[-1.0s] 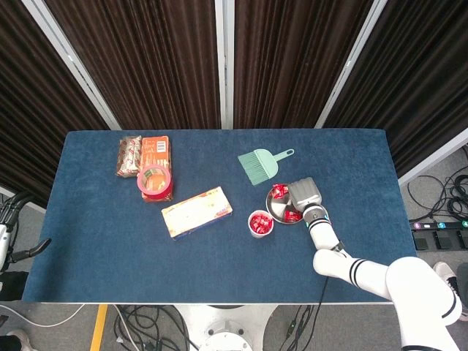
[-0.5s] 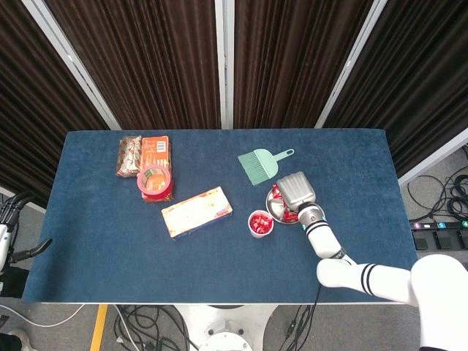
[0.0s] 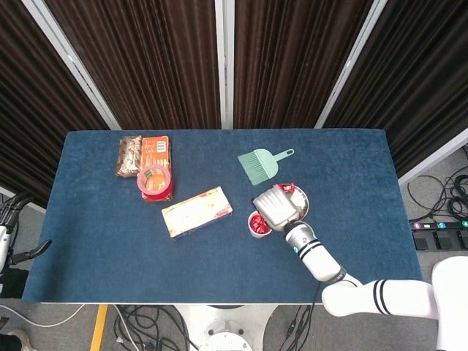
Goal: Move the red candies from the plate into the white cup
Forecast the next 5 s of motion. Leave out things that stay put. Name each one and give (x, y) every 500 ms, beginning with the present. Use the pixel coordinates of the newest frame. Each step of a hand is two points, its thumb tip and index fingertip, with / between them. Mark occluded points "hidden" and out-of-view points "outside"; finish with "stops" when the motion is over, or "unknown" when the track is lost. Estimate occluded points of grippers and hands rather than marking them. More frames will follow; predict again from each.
right robot hand: (257, 209)/(256, 203) (254, 209)/(251, 201) (276, 194)/(273, 185) (284, 190)/(282, 181) (282, 189)/(279, 181) (282, 190)/(280, 183) (282, 189)/(281, 184) (281, 188)/(280, 184) (273, 191)/(271, 186) (261, 202)/(258, 196) (255, 208)/(251, 201)

